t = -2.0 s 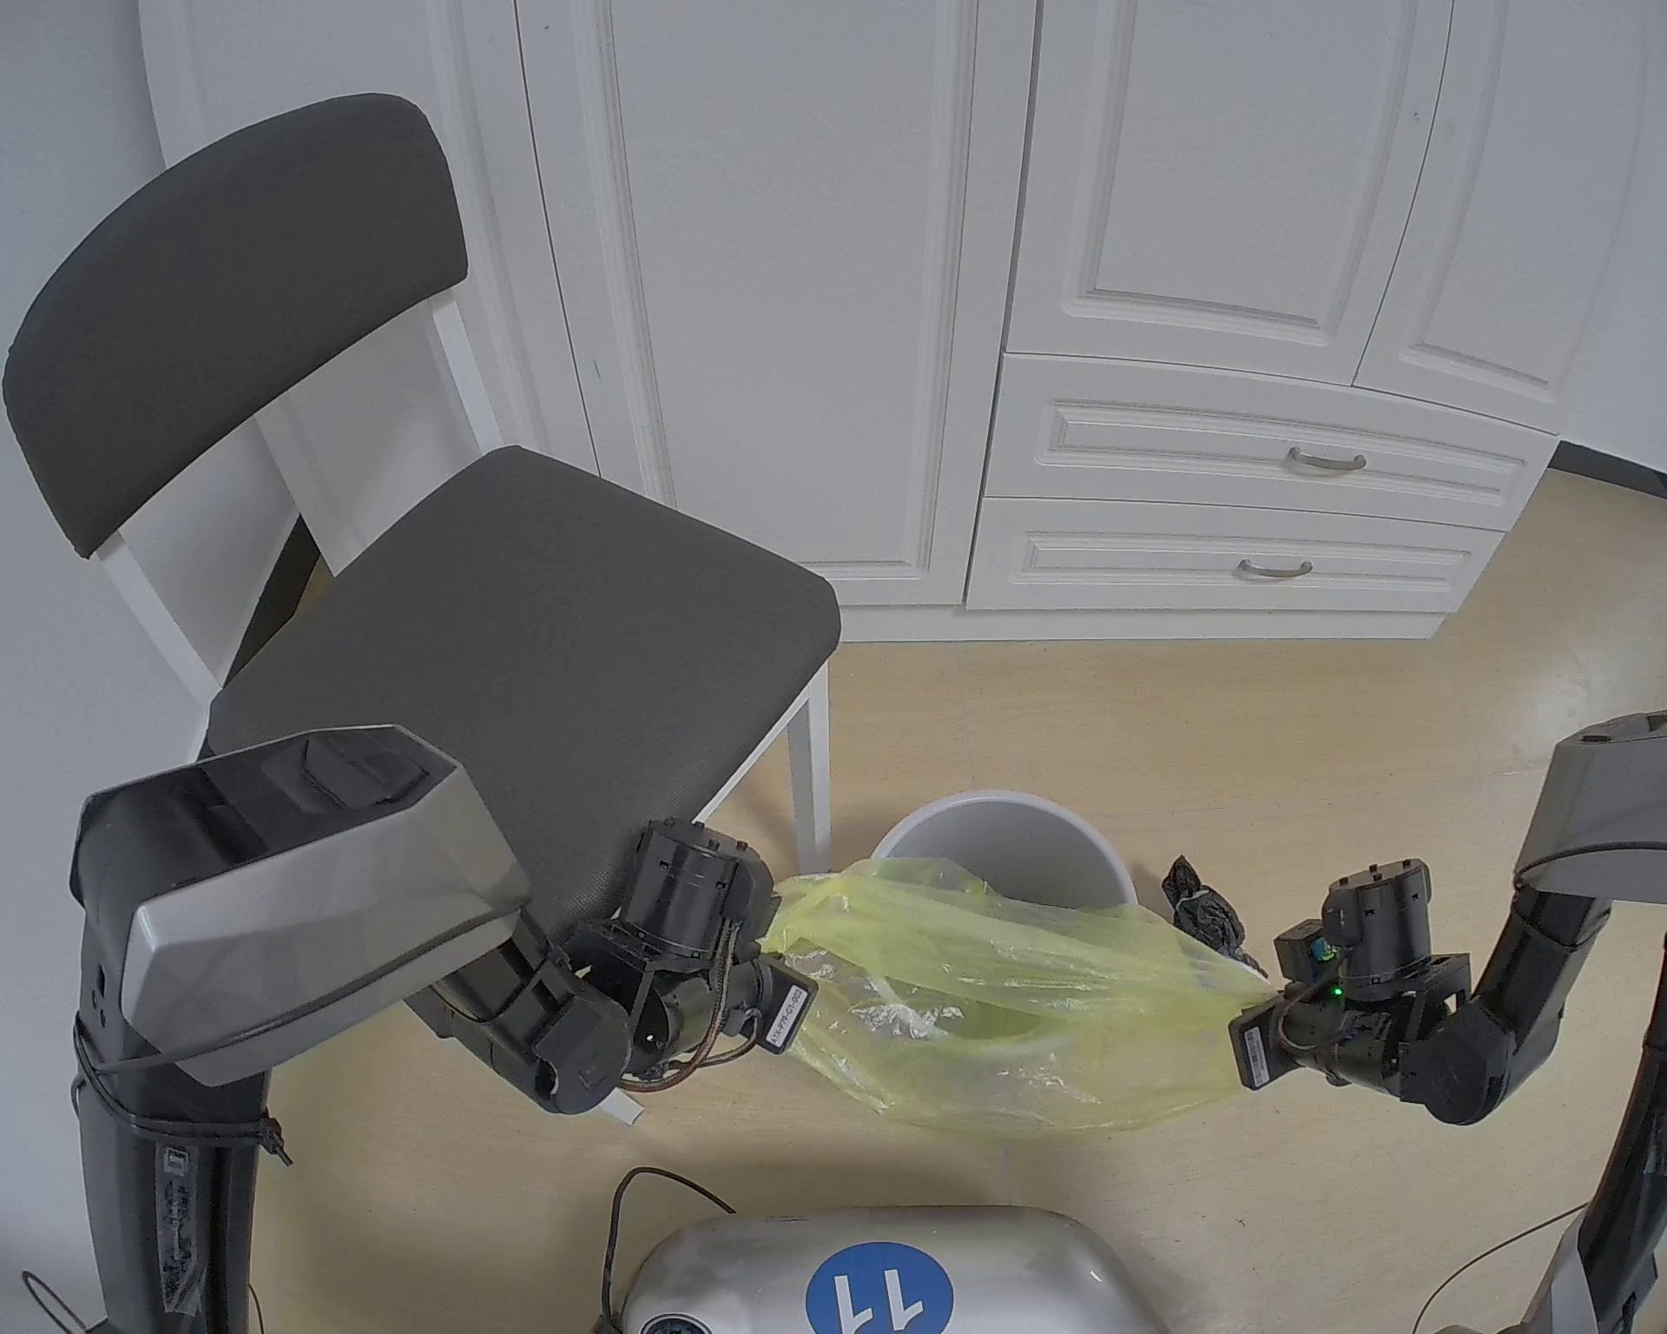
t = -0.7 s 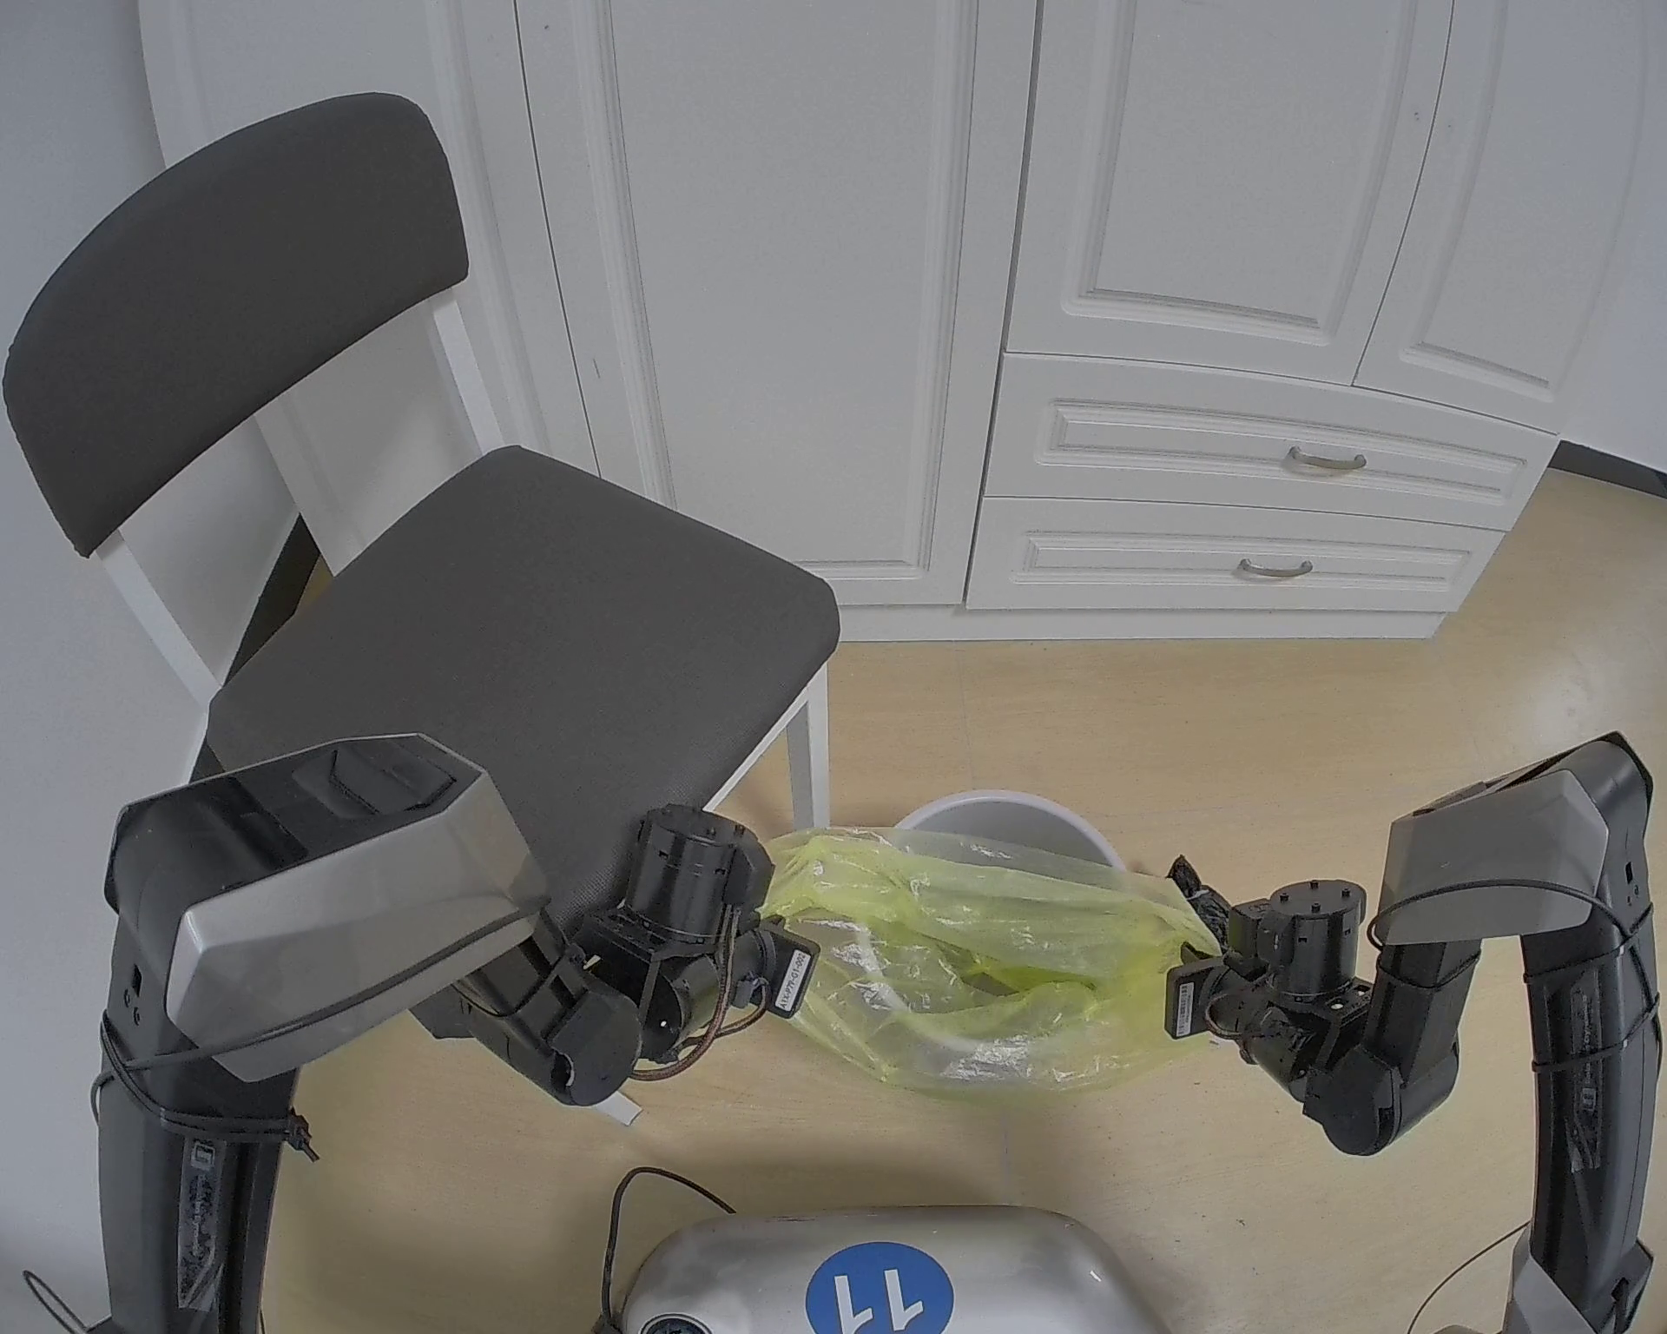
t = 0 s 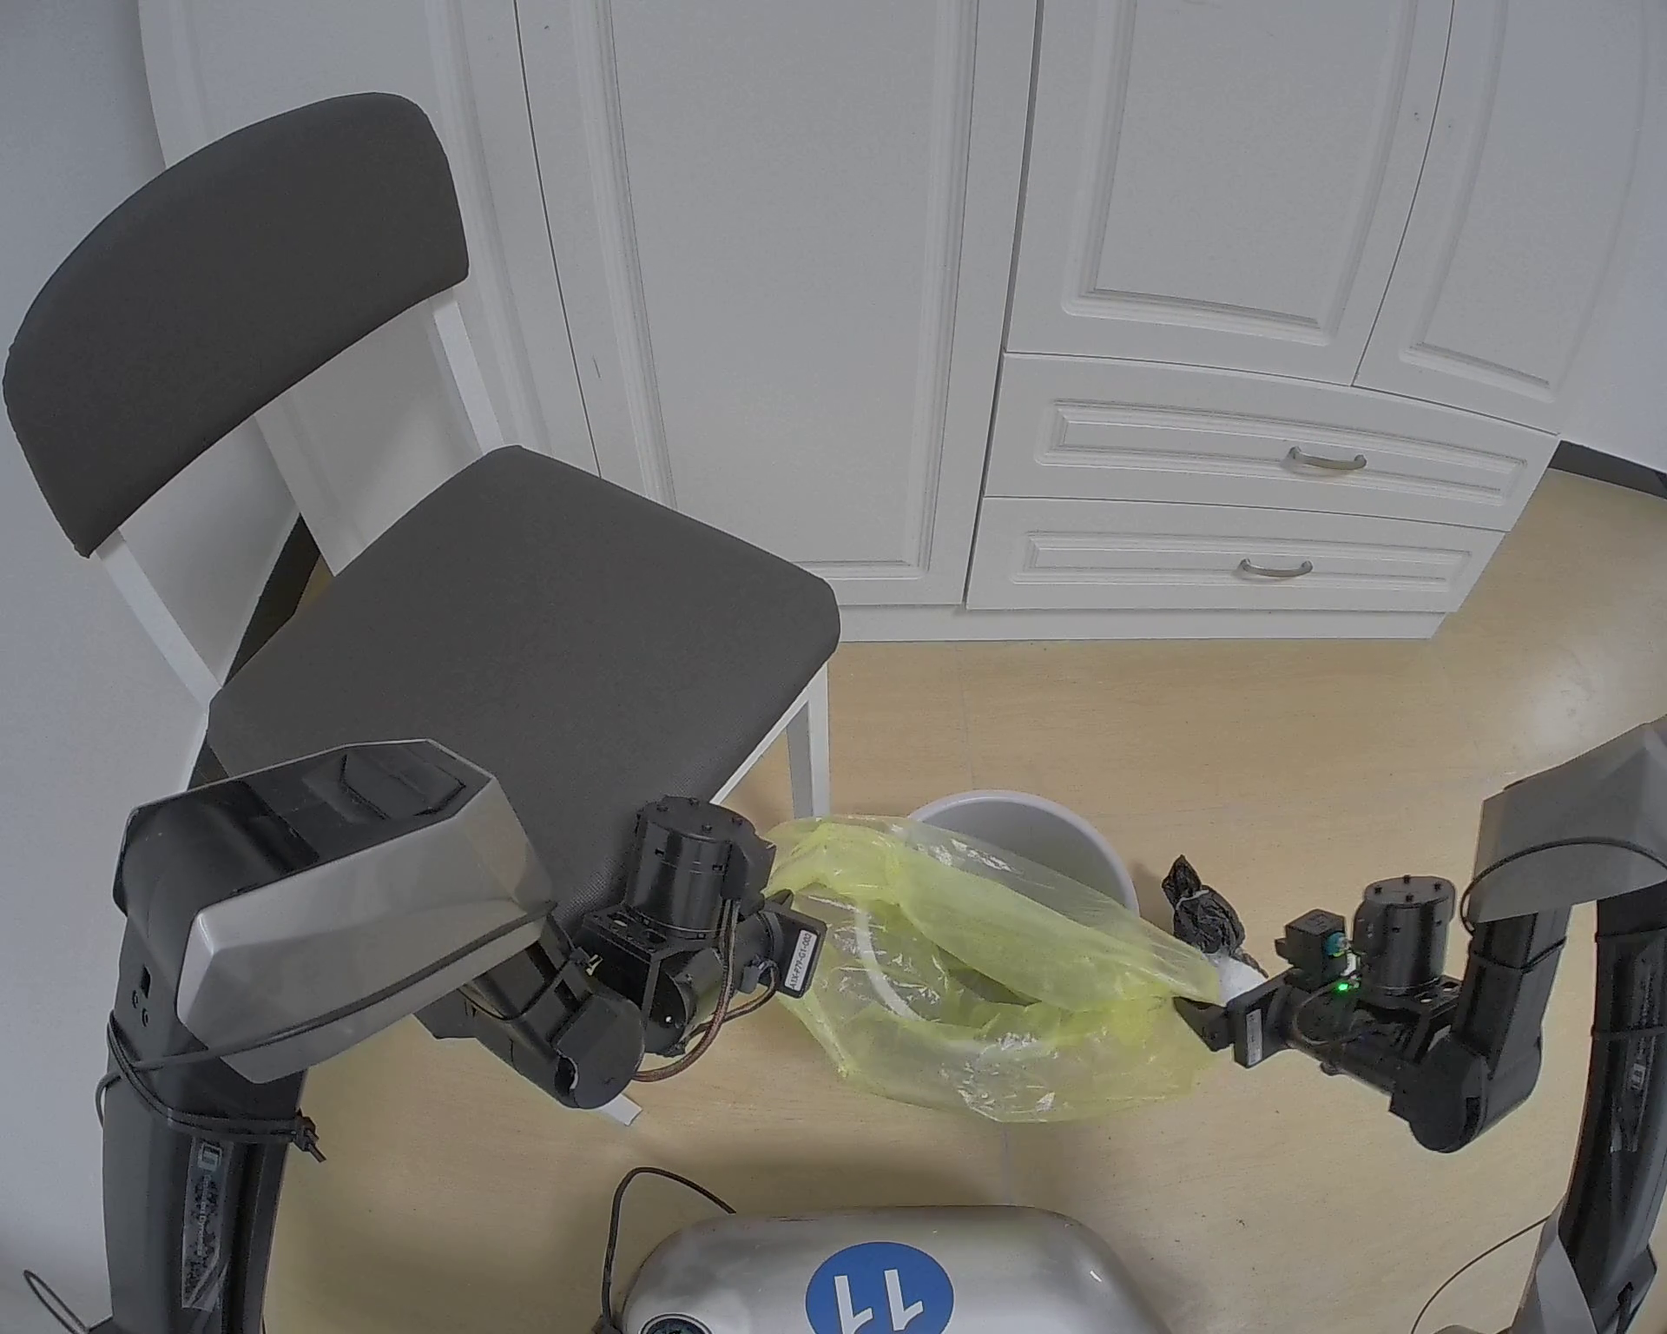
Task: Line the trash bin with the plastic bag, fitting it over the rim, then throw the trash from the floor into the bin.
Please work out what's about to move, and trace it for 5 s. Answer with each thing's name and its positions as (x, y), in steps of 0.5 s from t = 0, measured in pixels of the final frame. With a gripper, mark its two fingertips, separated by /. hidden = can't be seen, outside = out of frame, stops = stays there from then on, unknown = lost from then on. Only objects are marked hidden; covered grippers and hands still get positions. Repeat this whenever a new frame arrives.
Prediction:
robot's left gripper: (779, 900)/(785, 902) (780, 887)/(786, 890) (762, 883)/(769, 886) (750, 884)/(756, 886) (749, 888)/(756, 890) (746, 893)/(762, 899) (681, 877)/(796, 927) (684, 861)/(801, 913) (703, 879)/(818, 933) (731, 889)/(848, 946) (759, 892)/(884, 963)
robot's right gripper: (1183, 999)/(1279, 949) (1221, 1030)/(1302, 965) (1221, 1070)/(1275, 1007) (1269, 1073)/(1289, 1011) (1275, 1034)/(1304, 969) (1213, 936)/(1312, 886) (1113, 963)/(1221, 869) (1007, 1087)/(1095, 965) (1009, 1093)/(1094, 977) (1055, 1052)/(1091, 1008) (1072, 875)/(1077, 872)

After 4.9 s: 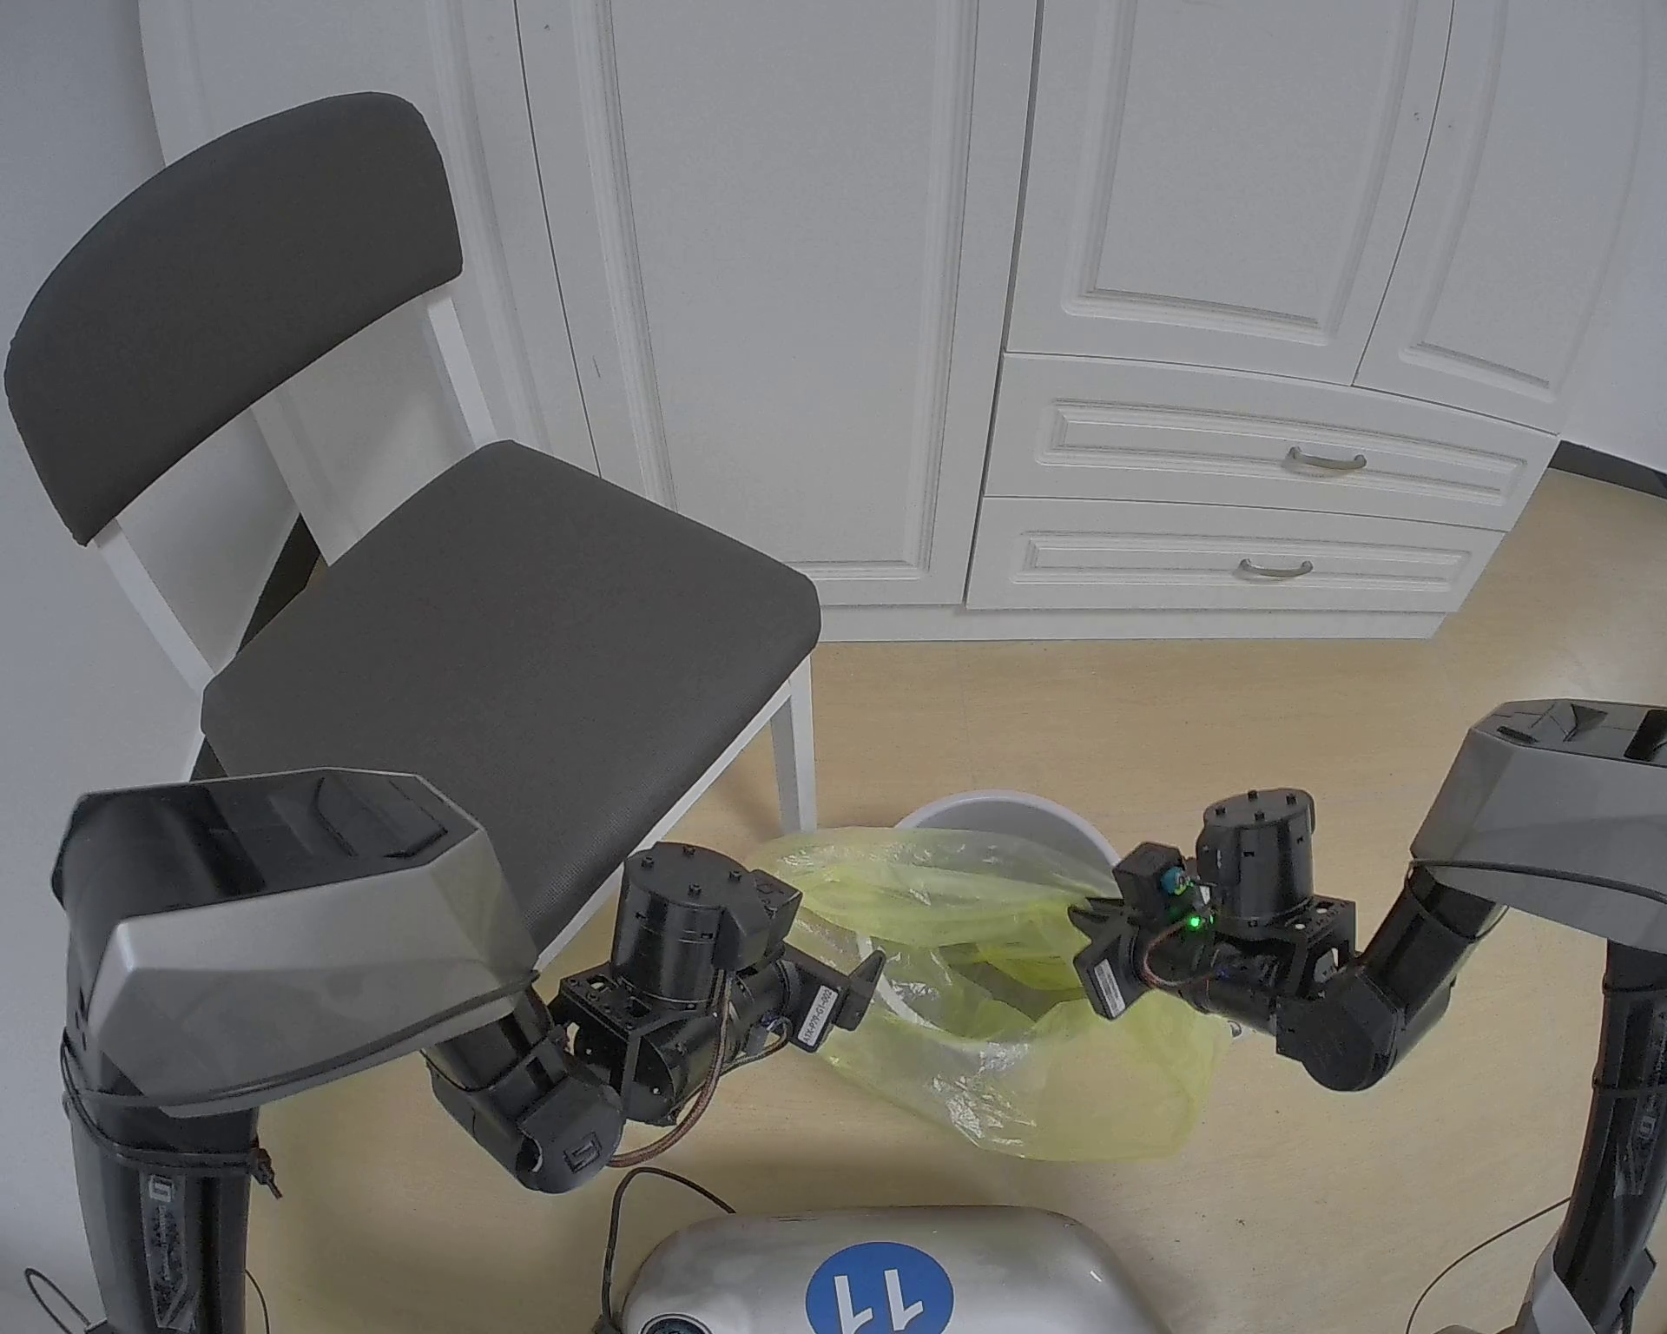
yellow plastic bag: (1000, 987) (974, 920) (969, 883) (971, 883) (974, 888) (981, 898) (987, 909) (990, 907) (992, 905) (1015, 912) (1044, 921)
white round trash bin: (998, 933) (998, 933) (998, 933) (998, 933) (997, 933) (995, 933) (992, 933) (994, 933) (995, 933) (1016, 936) (1042, 940)
robot's left gripper: (750, 895)/(873, 962) (779, 844)/(915, 920) (788, 838)/(925, 914) (794, 859)/(926, 932) (765, 885)/(892, 936) (721, 858)/(845, 895) (715, 859)/(835, 890) (719, 865)/(835, 895) (732, 845)/(844, 879) (733, 874)/(839, 908) (800, 897)/(907, 934)
robot's right gripper: (1076, 915)/(1081, 910) (1047, 770)/(1053, 769) (1065, 726)/(1089, 727) (1041, 721)/(1149, 717) (1053, 897)/(1165, 834) (1168, 1047)/(1259, 958) (1184, 1055)/(1279, 982) (1217, 1050)/(1314, 984) (1207, 1019)/(1308, 959) (1218, 988)/(1322, 929) (1222, 983)/(1326, 924)

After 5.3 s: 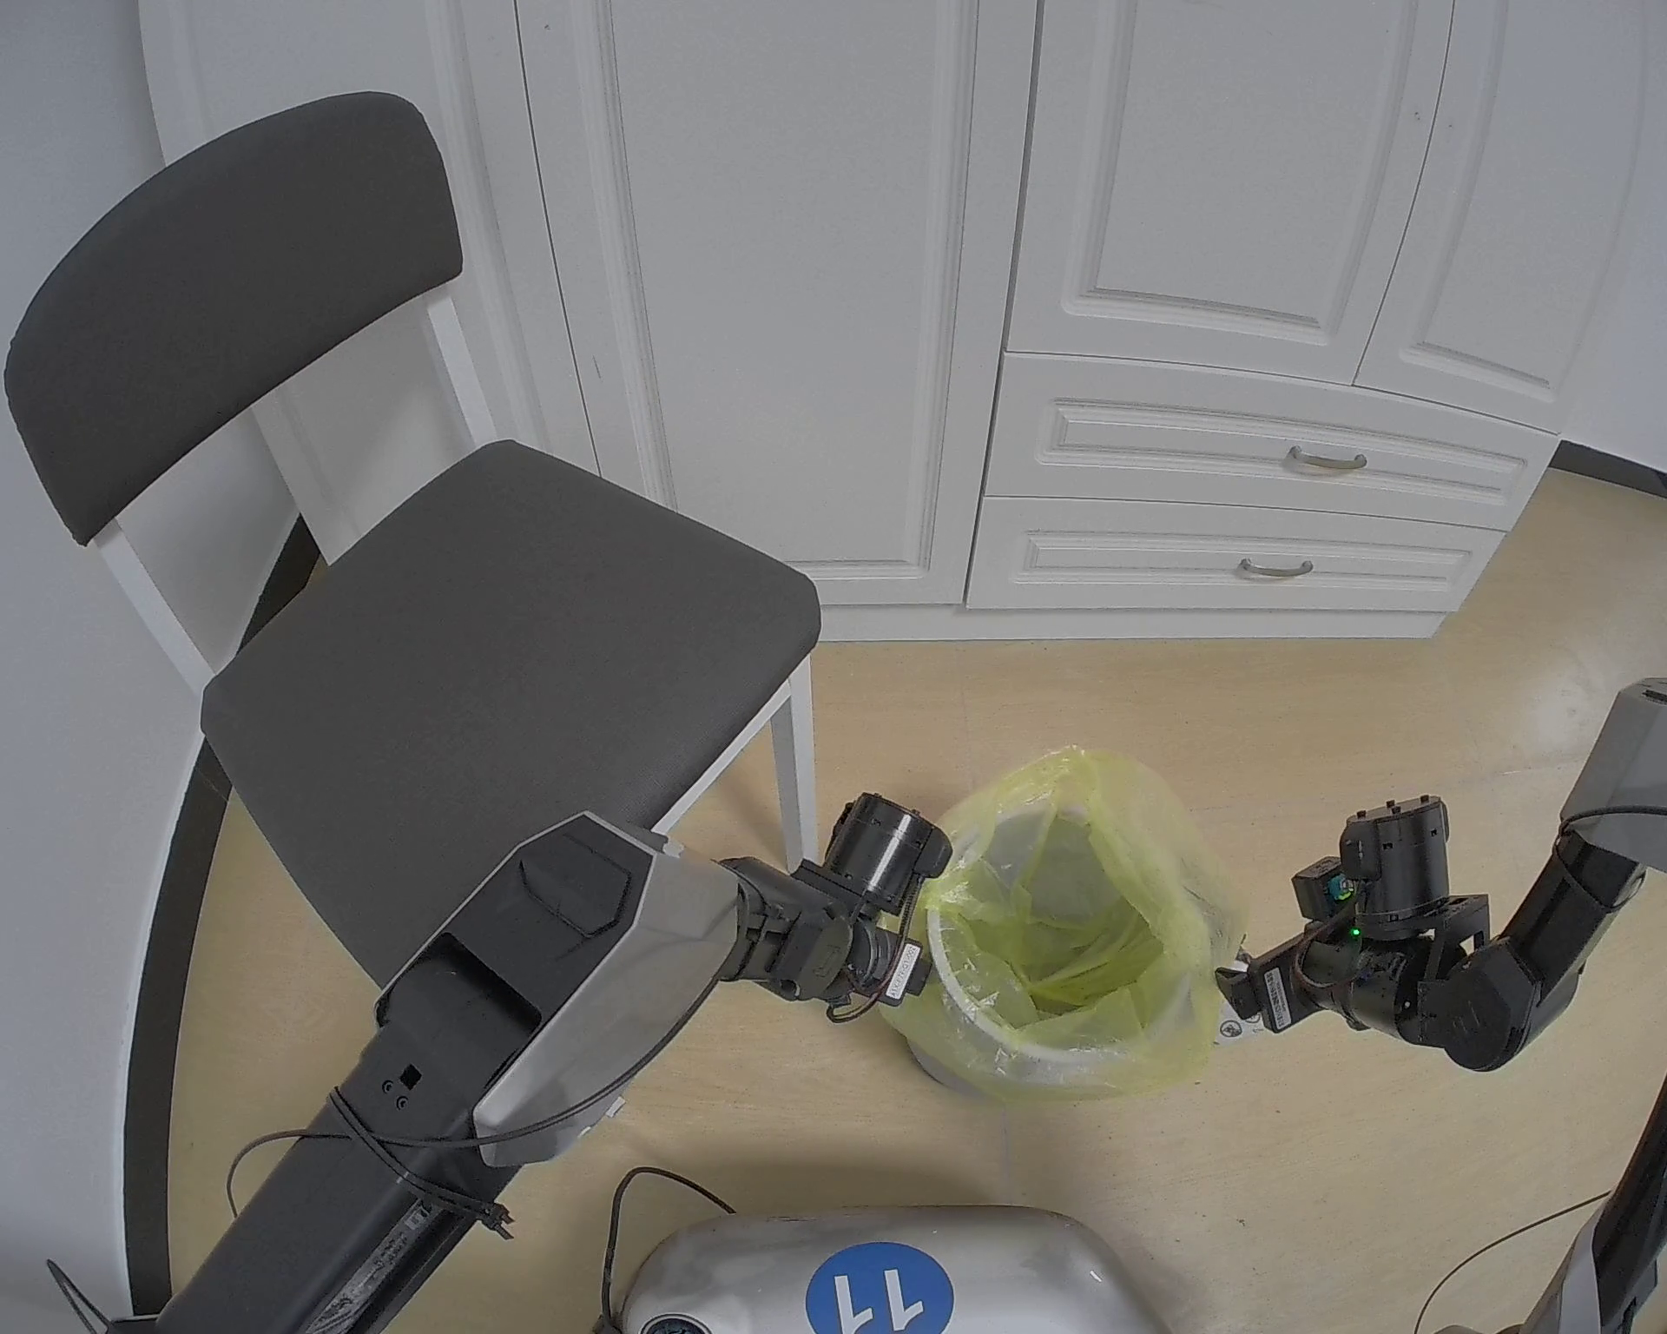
yellow plastic bag: (1063, 928) (1053, 942) (1052, 959) (1055, 971) (1026, 982) (1029, 982) (1042, 979) (1046, 975) (1041, 974) stops
white round trash bin: (1060, 943) (1059, 954) (1061, 966) (1063, 975) (1042, 985) stops
robot's left gripper: (802, 935)/(908, 975) (745, 924)/(845, 968) (818, 959)/(916, 1007) (798, 972)/(900, 1018) (733, 984)/(841, 1041) (767, 933)/(885, 991) (800, 889)/(919, 943) (859, 871)/(972, 924) (874, 835)/(983, 883) (833, 833)/(938, 874) (809, 814)/(914, 848)
robot's right gripper: (1225, 973)/(1329, 914) (1228, 969)/(1332, 910) (1225, 975)/(1329, 916) (1207, 977)/(1312, 917) (1162, 997)/(1271, 936) (1124, 1013)/(1232, 956) (1236, 936)/(1336, 898) (1246, 915)/(1345, 886) (1181, 899)/(1289, 868) (1209, 896)/(1313, 871) (1203, 877)/(1302, 864)

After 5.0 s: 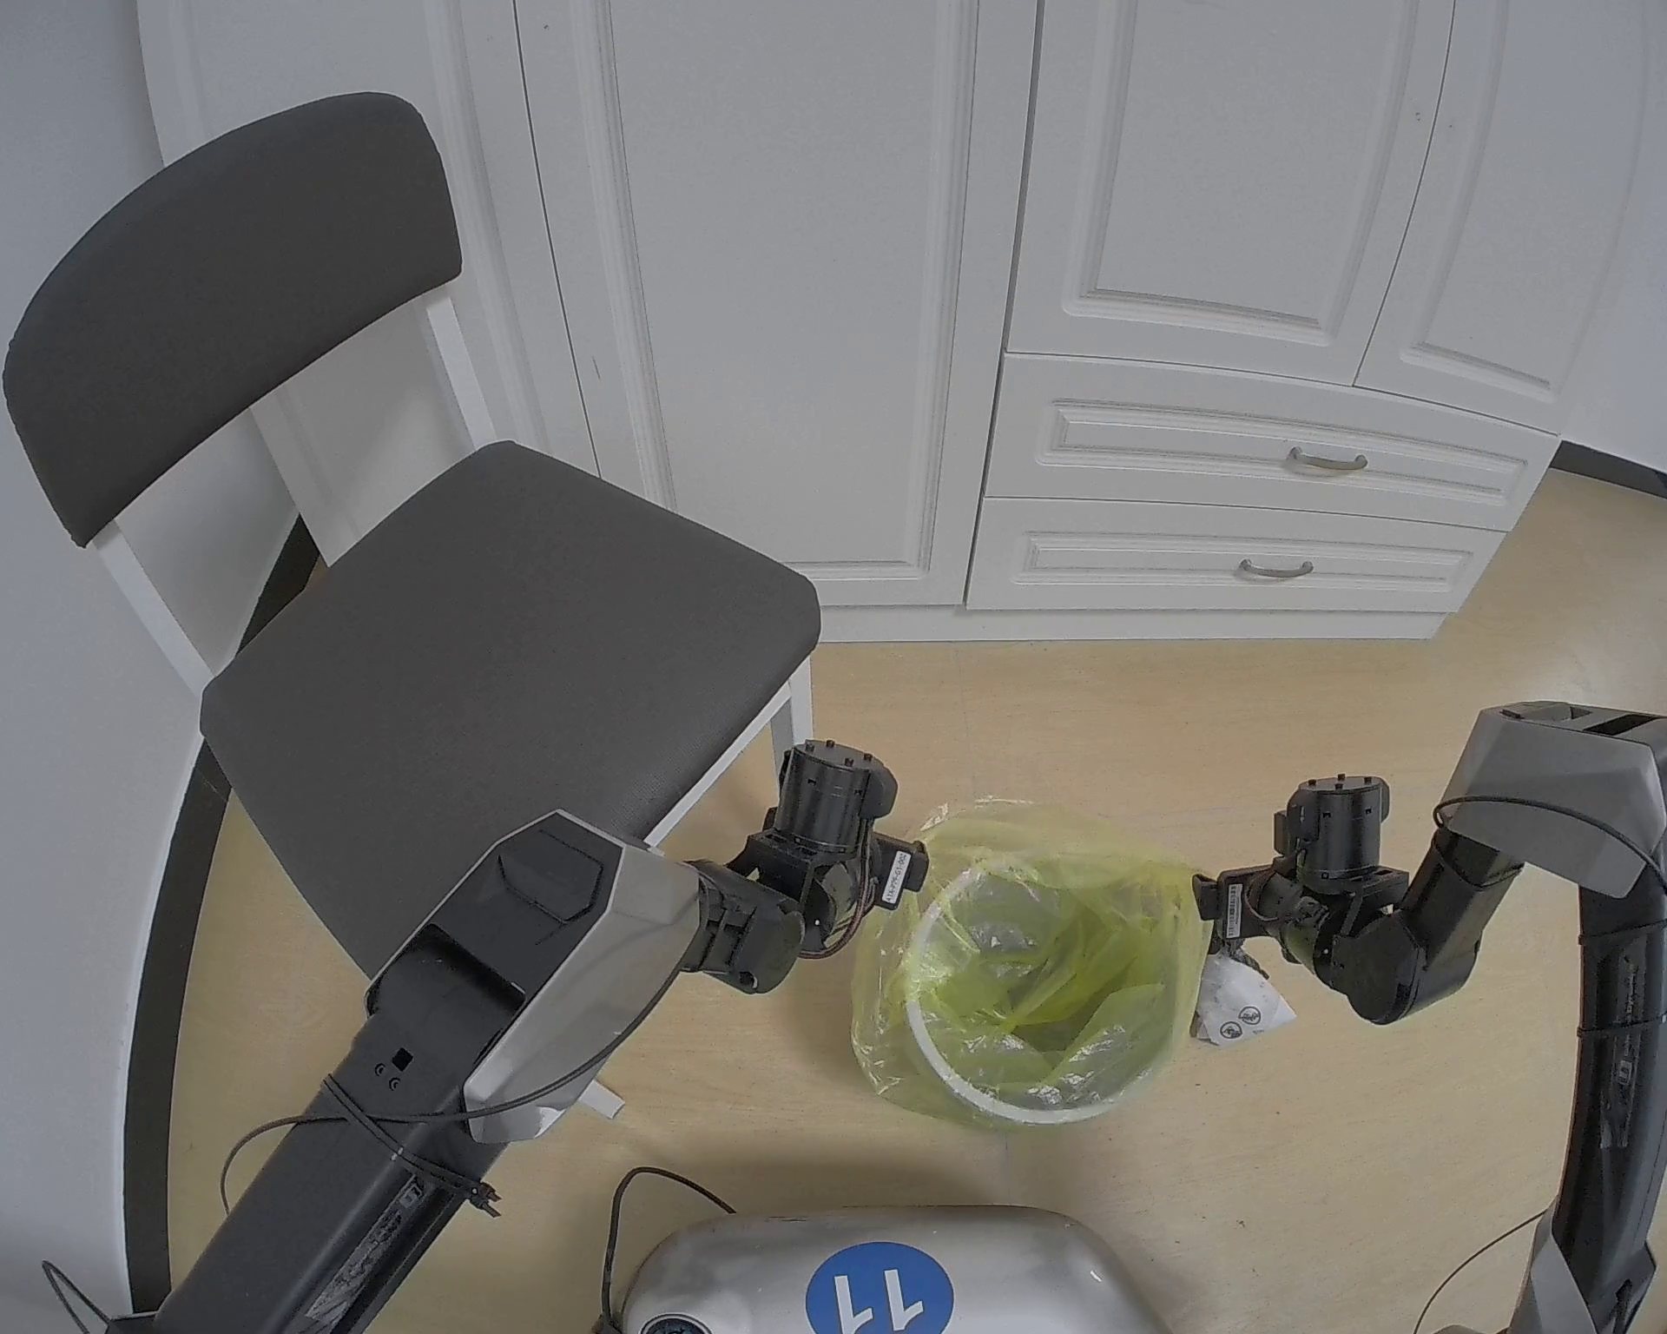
yellow plastic bag: (1032, 967) (1024, 970) (1023, 972) (1025, 972) (1029, 976) (1035, 982) (1040, 988) (1046, 992) stops
robot's left gripper: (808, 817)/(913, 852) (802, 827)/(907, 852) (800, 827)/(906, 842) (823, 803)/(933, 819) (828, 814)/(937, 834) (828, 839)/(934, 869) (803, 852)/(907, 881) (791, 837)/(901, 867) (790, 795)/(914, 831) (770, 828)/(904, 872) (736, 850)/(885, 904)
robot's right gripper: (1203, 881)/(1303, 866) (1205, 877)/(1297, 880) (1224, 854)/(1319, 855) (1178, 867)/(1281, 858) (1177, 900)/(1272, 899) (1181, 923)/(1272, 933) (1208, 961)/(1300, 968) (1216, 964)/(1310, 965) (1264, 926)/(1359, 913) (1250, 903)/(1352, 875) (1199, 915)/(1205, 913)

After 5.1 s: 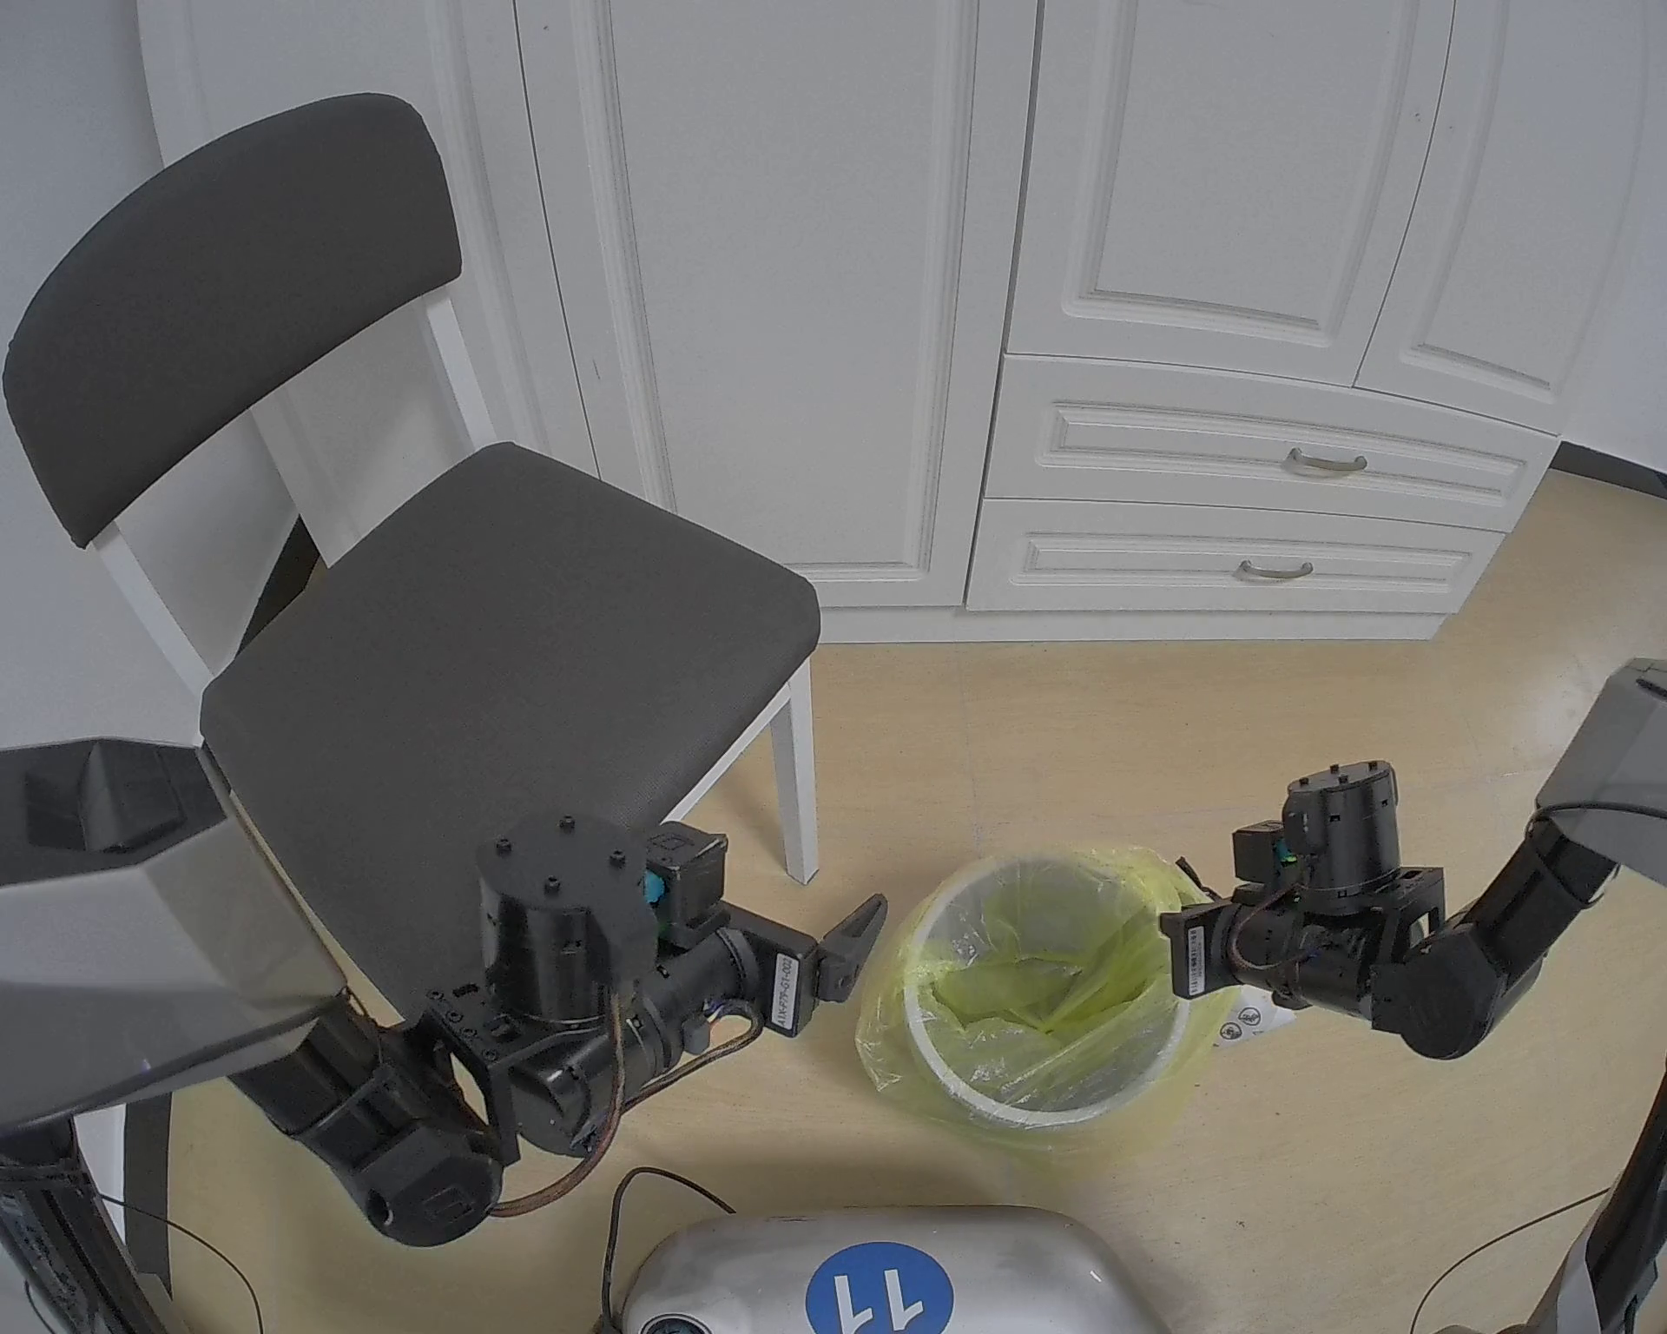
robot's left gripper: (725, 853)/(876, 910) (702, 873)/(858, 936) (705, 892)/(859, 957) (709, 922)/(861, 992) (703, 936)/(853, 1000) (709, 934)/(857, 993) (729, 943)/(870, 990) (771, 927)/(905, 967) (777, 924)/(909, 961) (792, 929)/(922, 969) (847, 956)/(972, 1008)
robot's right gripper: (1168, 919)/(1186, 913) (1042, 968)/(1130, 951) (1084, 1003)/(1089, 1001) (1172, 1072)/(1178, 1069) (1214, 1026)/(1219, 1024) (1213, 944)/(1217, 943) (1163, 908)/(1168, 907) (1150, 914)/(1153, 913) (1143, 901)/(1146, 901) (1147, 905)/(1151, 905) (1135, 932)/(1139, 932)

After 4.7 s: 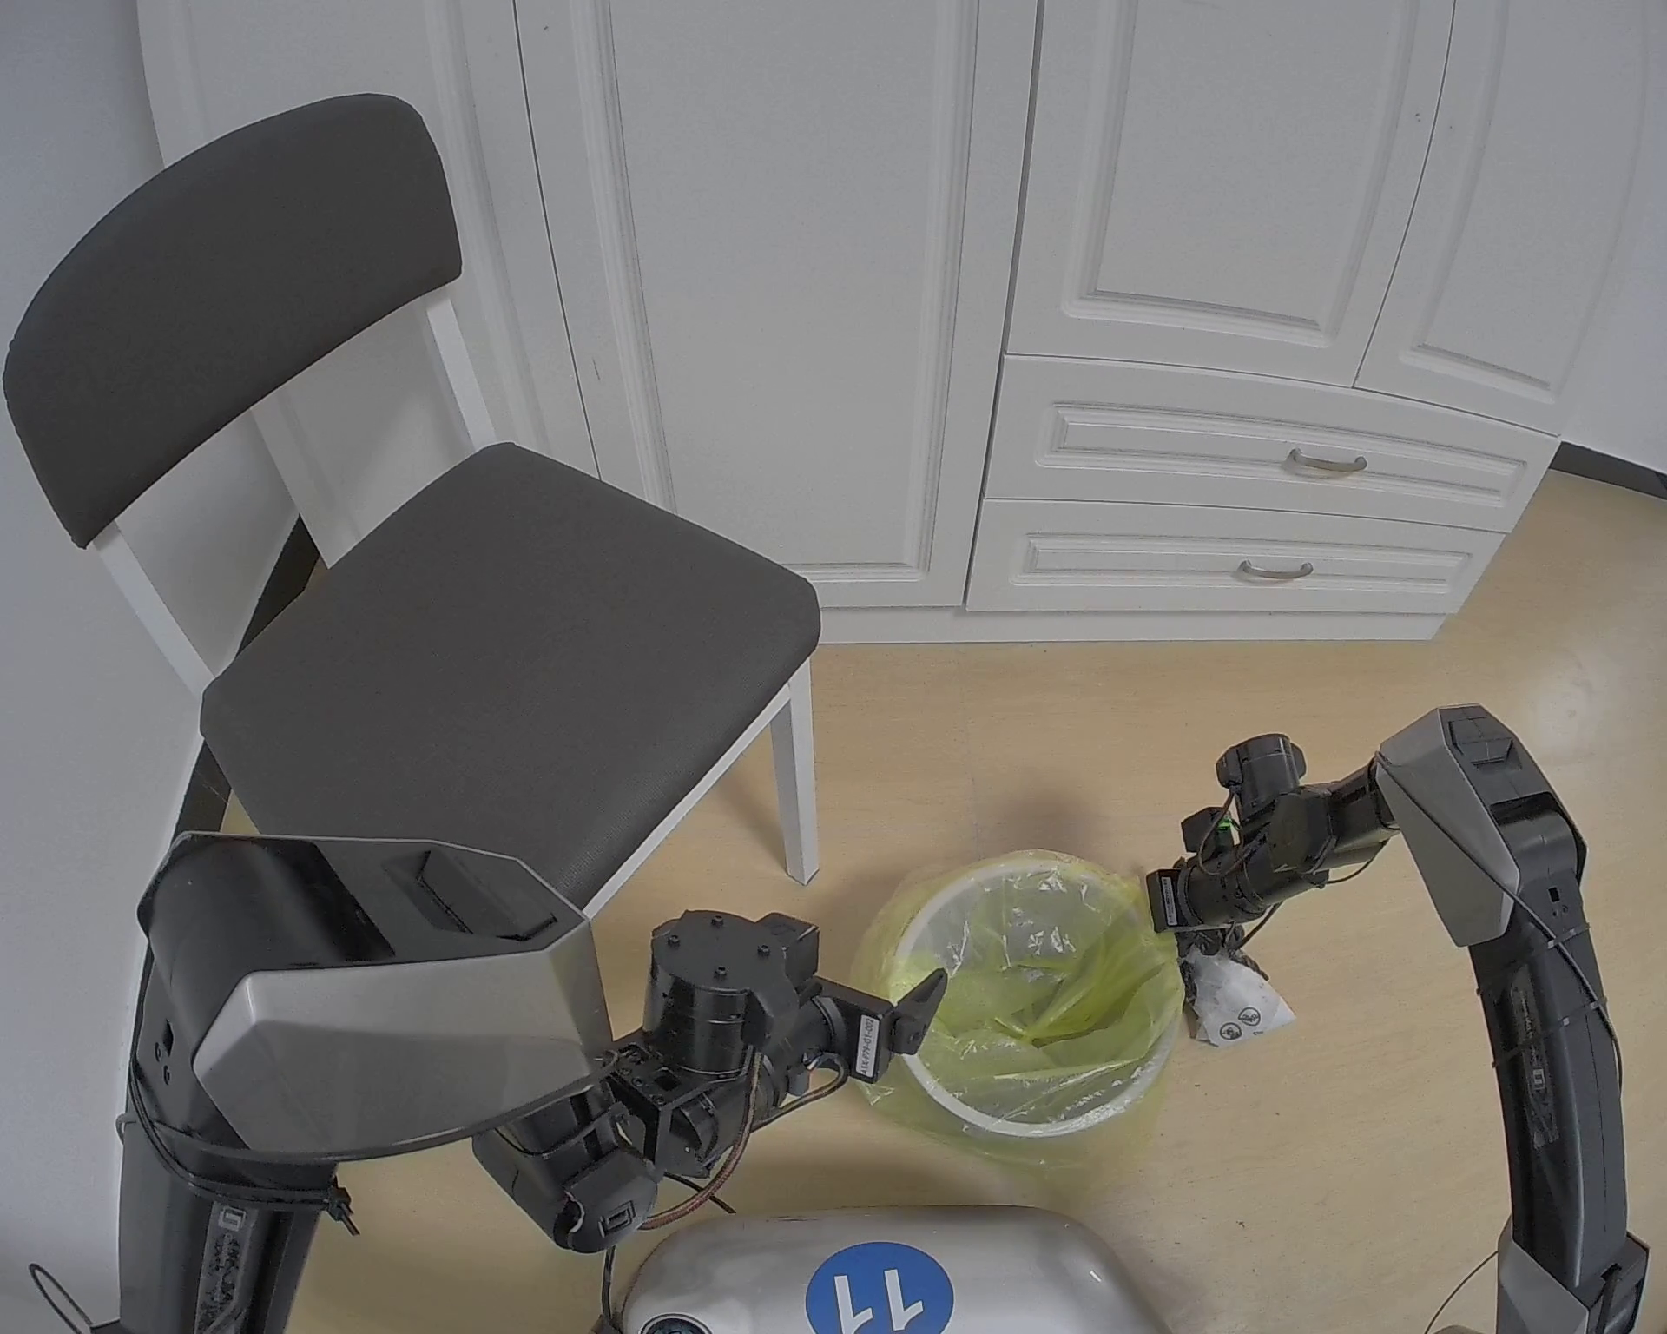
robot's left gripper: (808, 940)/(937, 982) (884, 960)/(1007, 1016) (982, 951)/(1082, 1005) (1020, 1018)/(1026, 1021) (1034, 1077)/(1040, 1080) (1059, 1133)/(1064, 1136) (1078, 1117)/(1085, 1121) (925, 1050)/(1036, 1112) (687, 958)/(854, 1043) (421, 920)/(577, 1016) (377, 900)/(525, 993)
robot's right gripper: (1135, 927)/(1138, 926) (1140, 929)/(1144, 929) (1186, 894)/(1188, 894) (1192, 891)/(1195, 891) (1196, 892)/(1198, 892) (1196, 895)/(1199, 895) (1224, 879)/(1227, 879) (1226, 908)/(1229, 907) (1127, 1001)/(1174, 940) (1072, 1107)/(1121, 1005) (1056, 1126)/(1102, 1027)

